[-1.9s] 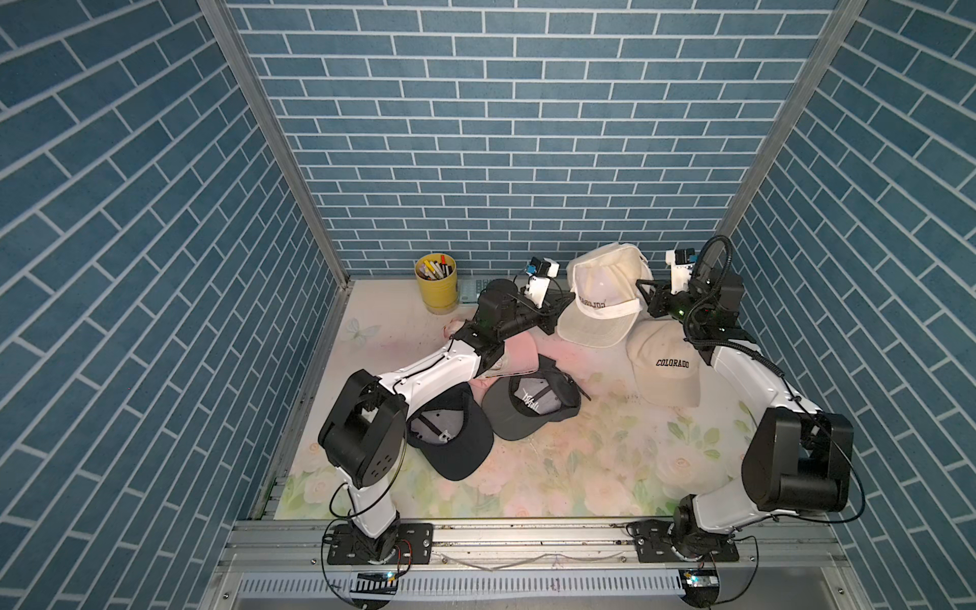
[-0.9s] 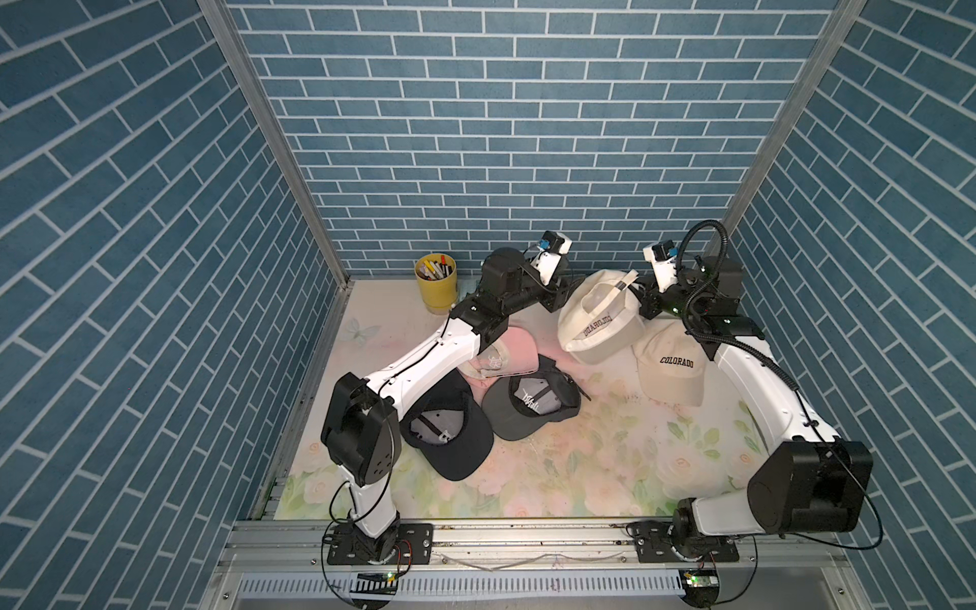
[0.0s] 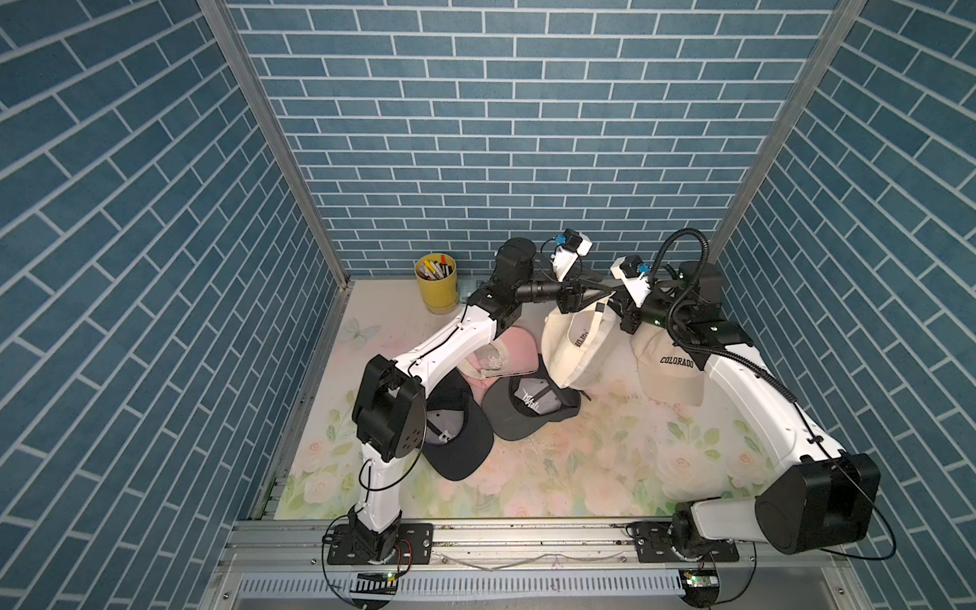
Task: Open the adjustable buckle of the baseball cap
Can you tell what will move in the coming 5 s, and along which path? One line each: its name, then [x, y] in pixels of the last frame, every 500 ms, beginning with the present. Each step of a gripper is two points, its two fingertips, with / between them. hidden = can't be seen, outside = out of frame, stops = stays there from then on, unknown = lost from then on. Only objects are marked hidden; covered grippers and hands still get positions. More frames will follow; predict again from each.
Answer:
white Colorado baseball cap: [578, 339] [580, 337] [580, 337] [579, 333] [583, 327] [598, 319] [602, 317] [598, 317] stops
robot's left gripper: [603, 278]/[610, 290] [604, 284]/[610, 297] [606, 287]/[610, 295] [605, 286]/[605, 287] [589, 283]/[590, 284] [569, 264]/[586, 278] [578, 275]/[601, 291] [584, 273]/[592, 278] [590, 269]/[591, 270] [594, 268]/[595, 268] [598, 272]/[599, 272]
robot's right gripper: [596, 294]/[596, 294] [594, 294]/[595, 294] [593, 296]/[593, 295] [595, 290]/[595, 290] [599, 287]/[600, 287] [610, 276]/[610, 276] [613, 268]/[614, 268] [614, 271]/[614, 271] [606, 281]/[612, 280] [601, 274]/[608, 271] [610, 271]/[611, 271]

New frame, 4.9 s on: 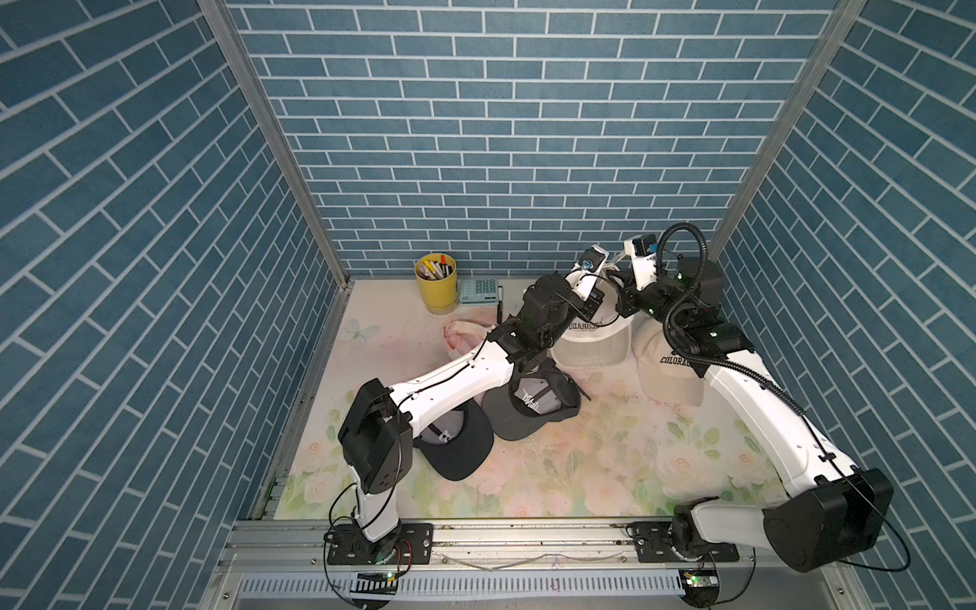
white Colorado baseball cap: [592, 322] [605, 319] [604, 317] [606, 315] [613, 316] [619, 317] [621, 314] [625, 313] [633, 315] [631, 316] [617, 299]
robot's left gripper: [596, 269]/[597, 270] [602, 283]/[603, 284] [590, 297]/[591, 298] [544, 267]/[570, 276] [575, 297]/[600, 313] [604, 325]/[629, 344] [604, 324]/[629, 343] [620, 314]/[645, 331] [615, 326]/[617, 327] [606, 337]/[607, 337] [604, 312]/[605, 312]
robot's right gripper: [608, 272]/[609, 272] [622, 265]/[622, 264] [629, 264]/[630, 264] [641, 251]/[642, 251] [644, 255]/[645, 256] [647, 254]/[648, 254] [650, 258]/[651, 258] [649, 254]/[650, 255] [645, 258]/[648, 259] [649, 261]/[684, 267] [678, 281]/[715, 290]

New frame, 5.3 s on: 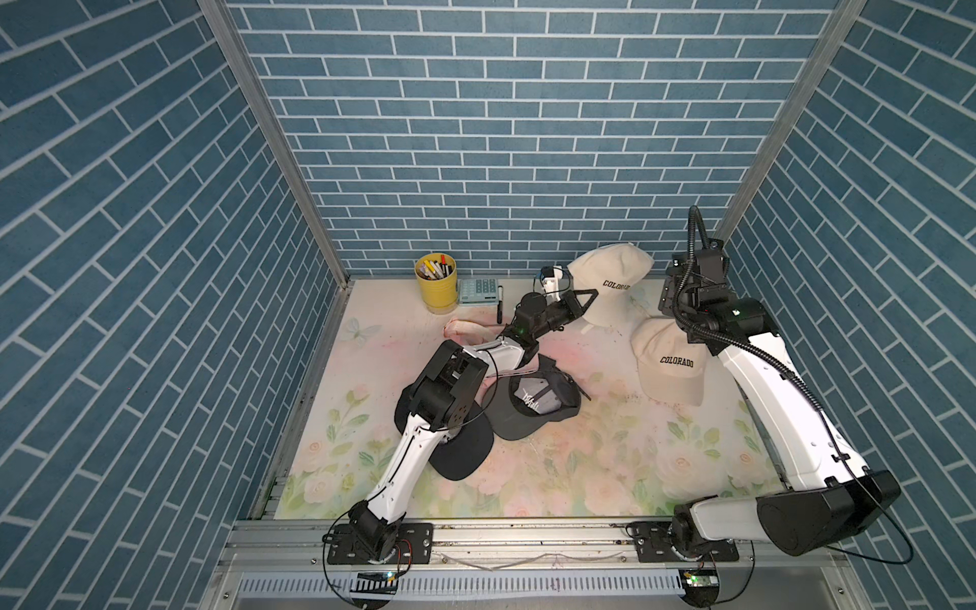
white Colorado baseball cap: [610, 281] [614, 319] [607, 342] stops
robot's left gripper: [597, 293]/[597, 293] [599, 330]/[600, 330] [594, 351]/[597, 345] [587, 362]/[600, 345] [574, 370]/[602, 353] [574, 362]/[606, 349] [535, 311]/[575, 306] [475, 311]/[514, 313] [460, 316]/[498, 318] [448, 315]/[489, 315] [449, 320]/[488, 321]
robot's right gripper: [678, 290]/[715, 298] [676, 292]/[713, 300] [676, 303]/[713, 312] [673, 316]/[709, 326] [675, 330]/[710, 343] [669, 337]/[704, 350] [644, 345]/[673, 354] [598, 401]/[624, 409] [552, 426]/[578, 431] [533, 418]/[558, 422] [542, 406]/[563, 410]

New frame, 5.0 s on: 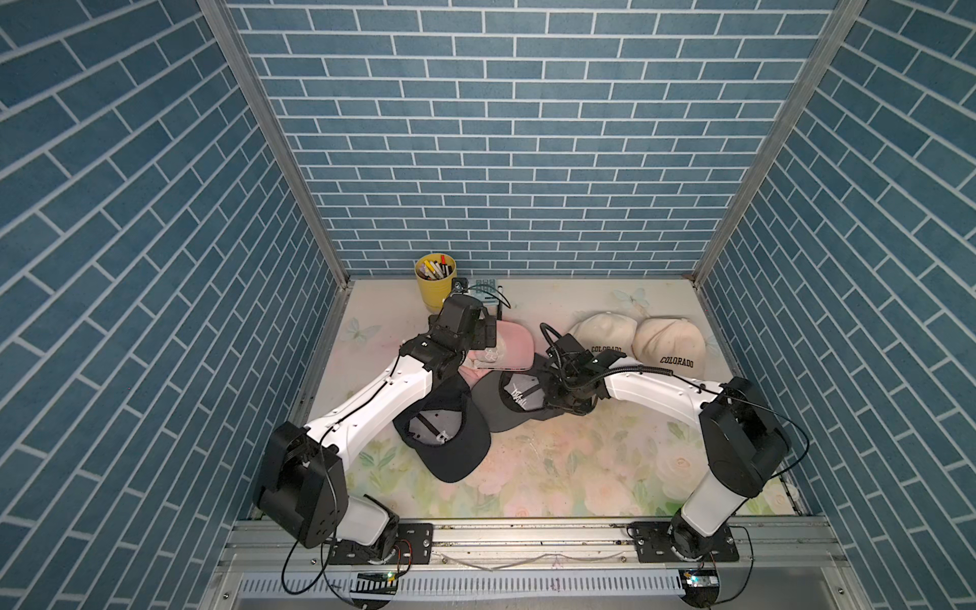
gray baseball cap: [518, 395] [527, 392] [528, 393] [520, 388] [526, 387] [541, 366] [558, 339] [554, 335] [554, 337] [539, 343] [540, 329]
robot's left gripper: [449, 321]/[488, 322] [448, 324]/[487, 324] [445, 325]/[484, 324] [441, 324]/[481, 323] [438, 322]/[478, 320] [466, 294]/[503, 302] [515, 290]/[542, 318] [526, 298]/[543, 334] [542, 312]/[545, 319] [548, 301]/[549, 302] [550, 280]/[551, 281]
robot's right gripper: [545, 404]/[563, 408] [555, 373]/[575, 375] [539, 408]/[561, 412] [527, 406]/[543, 409] [540, 402]/[540, 402] [577, 378]/[577, 378] [589, 357]/[589, 356] [588, 353]/[588, 352] [586, 354]/[587, 354] [584, 342]/[592, 338] [578, 337]/[587, 331]

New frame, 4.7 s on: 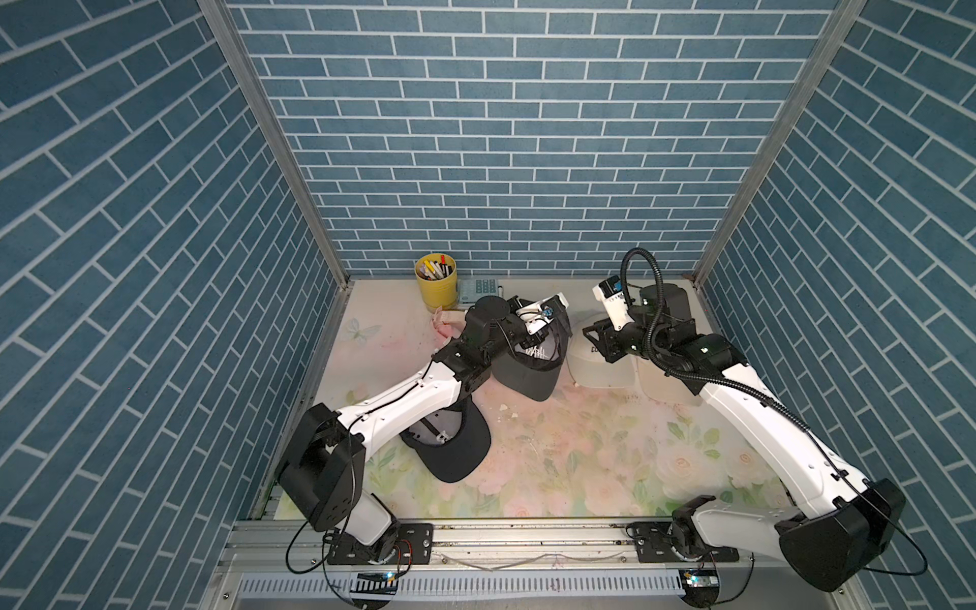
gray baseball cap: [531, 348] [546, 317] [553, 324] [566, 326] [587, 335] [585, 349] [577, 355] [579, 350] [581, 346] [587, 344] [597, 338]
robot's left gripper: [551, 302]/[551, 303] [551, 265]/[552, 266] [559, 272]/[560, 273] [564, 277]/[565, 278] [562, 292]/[579, 314] [570, 283]/[581, 308] [587, 298]/[594, 319] [595, 304]/[598, 316] [597, 309]/[598, 313] [590, 299]/[590, 300] [573, 295]/[574, 296]
robot's right gripper: [584, 331]/[594, 326] [575, 343]/[586, 336] [573, 313]/[584, 306] [586, 294]/[586, 294] [593, 298]/[593, 298] [590, 312]/[590, 312] [586, 315]/[586, 314] [586, 313]/[587, 313] [586, 313]/[587, 313] [602, 305]/[602, 305] [617, 301]/[617, 301]

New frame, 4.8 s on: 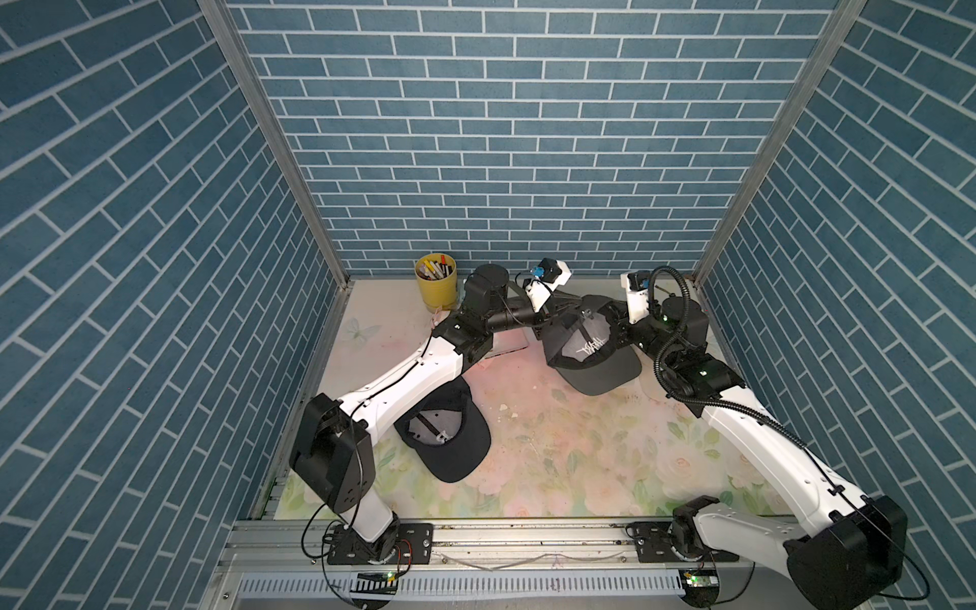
gray baseball cap: [592, 343] [604, 330] [606, 319] [594, 316] [594, 315] [587, 316] [570, 307] [580, 325] [575, 331] stops
robot's left gripper: [579, 299]/[580, 300] [564, 280]/[577, 297] [555, 296]/[577, 317] [574, 293]/[599, 314] [565, 284]/[592, 300] [568, 279]/[574, 282] [569, 269]/[572, 270] [578, 273]/[580, 274] [578, 280]/[580, 282] [567, 291]/[569, 293] [566, 292]/[568, 293]
robot's right gripper: [609, 302]/[609, 302] [615, 299]/[615, 299] [616, 280]/[616, 280] [612, 274]/[612, 274] [612, 271]/[612, 271] [609, 275]/[609, 275] [599, 295]/[603, 295] [582, 292]/[587, 289] [594, 288]/[595, 287] stops

